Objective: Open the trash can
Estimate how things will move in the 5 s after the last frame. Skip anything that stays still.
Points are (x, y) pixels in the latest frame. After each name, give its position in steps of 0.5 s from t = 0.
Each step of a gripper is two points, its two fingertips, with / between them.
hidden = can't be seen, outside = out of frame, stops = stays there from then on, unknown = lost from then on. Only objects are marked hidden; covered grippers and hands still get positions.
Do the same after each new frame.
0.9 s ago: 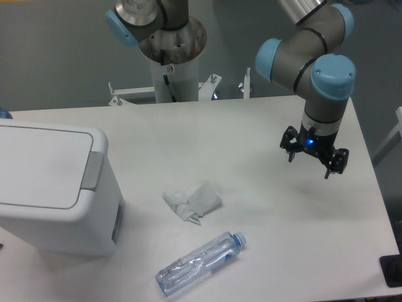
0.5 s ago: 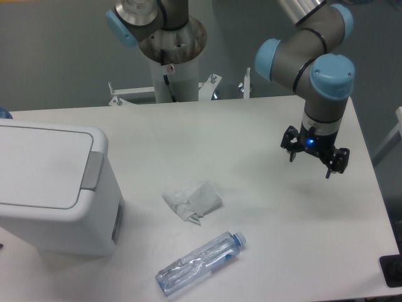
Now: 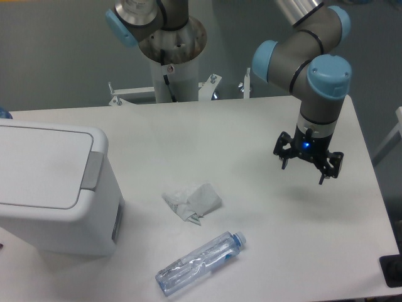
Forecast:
white trash can lid: (41, 167) (41, 167) (41, 167) (41, 167) (41, 167) (41, 167) (41, 167) (35, 158) (7, 119) hidden hidden
gripper: (322, 177)/(290, 162) (307, 186)/(269, 179) (273, 194)/(232, 189) (231, 186)/(187, 180) (182, 181)/(135, 171) (148, 181)/(101, 170) (139, 182)/(93, 171) (145, 182)/(98, 173) (144, 183)/(98, 173) (145, 182)/(98, 172) (195, 179)/(145, 173)

